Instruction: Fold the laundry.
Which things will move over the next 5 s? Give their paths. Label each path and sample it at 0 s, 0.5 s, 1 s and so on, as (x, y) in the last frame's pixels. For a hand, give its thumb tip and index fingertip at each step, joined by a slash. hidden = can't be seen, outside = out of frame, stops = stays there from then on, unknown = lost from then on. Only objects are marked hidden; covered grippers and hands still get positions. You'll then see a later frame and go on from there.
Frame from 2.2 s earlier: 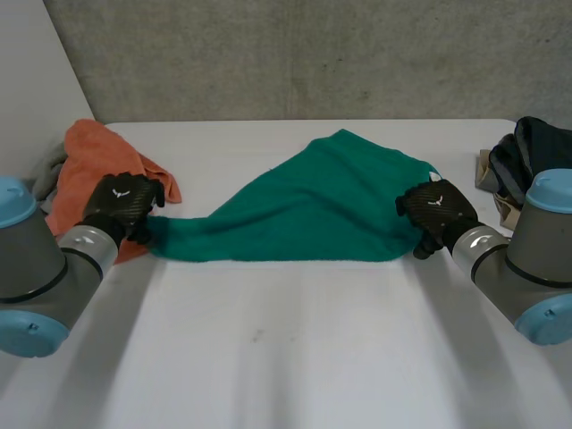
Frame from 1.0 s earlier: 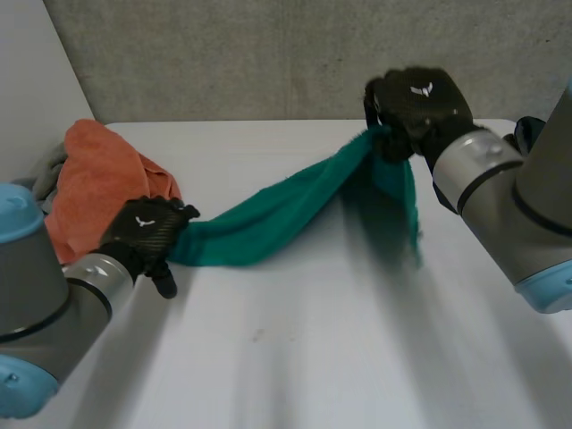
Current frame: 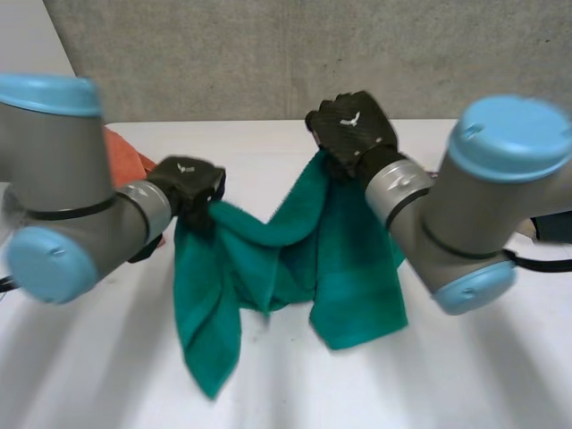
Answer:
green towel: (288, 268) (273, 279) (275, 278) (280, 277) (281, 277) (281, 278) (282, 277) (282, 279) (282, 282) (282, 282) (287, 207)
left robot hand: (207, 229)/(217, 204) (183, 223)/(198, 154) (255, 285)/(265, 223) (244, 268)/(252, 235) (250, 286)/(259, 238) (250, 281)/(258, 243) (211, 236)/(219, 215) (225, 250)/(233, 216) (271, 291)/(276, 239) (249, 242)/(253, 219) (198, 206)/(214, 188)
right robot hand: (333, 173)/(320, 149) (317, 207)/(307, 181) (331, 213)/(321, 186) (346, 212)/(336, 185) (348, 211)/(338, 184) (348, 214)/(339, 188) (359, 213)/(345, 187) (367, 221)/(350, 196) (369, 236)/(353, 212) (368, 238)/(352, 214) (388, 202)/(372, 179)

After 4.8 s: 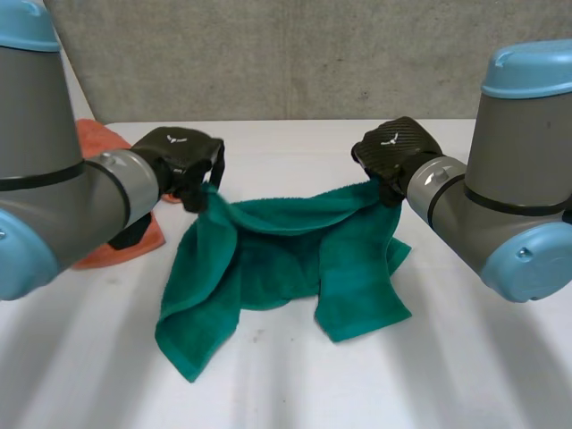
green towel: (282, 268) (293, 116) (268, 132) (299, 198) (299, 198) (298, 199) (292, 205) (298, 209) (304, 213) (315, 166) (326, 87)
left robot hand: (198, 206)/(214, 188) outside (168, 139)/(178, 121) (166, 248)/(179, 217) (176, 260)/(190, 226) (174, 225)/(185, 205) (157, 173)/(168, 151) (156, 175)/(167, 154) (154, 177)/(167, 157) (153, 179)/(166, 159) outside
right robot hand: (388, 202)/(372, 179) outside (353, 165)/(334, 132) (338, 253)/(325, 226) (337, 239)/(324, 211) (343, 246)/(326, 211) (380, 214)/(350, 160) (415, 195)/(390, 154) (450, 176)/(431, 148) (478, 161)/(463, 143) outside

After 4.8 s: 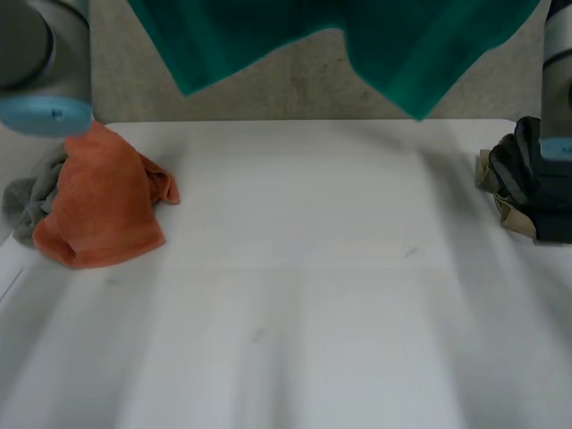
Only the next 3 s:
green towel: (335, 13) (313, 197) (326, 194) (325, 255) (319, 140) (320, 162) (322, 230)
left robot hand: outside (153, 189)/(161, 168) (138, 186)/(147, 165) (107, 313)/(143, 285) (106, 90)/(125, 71) (105, 139)/(130, 117) (103, 280)/(141, 251)
right robot hand: outside (443, 241)/(427, 218) (457, 238)/(439, 209) (533, 305)/(496, 276) (555, 79)/(534, 61) (554, 120)/(529, 101) (551, 248)/(514, 223)

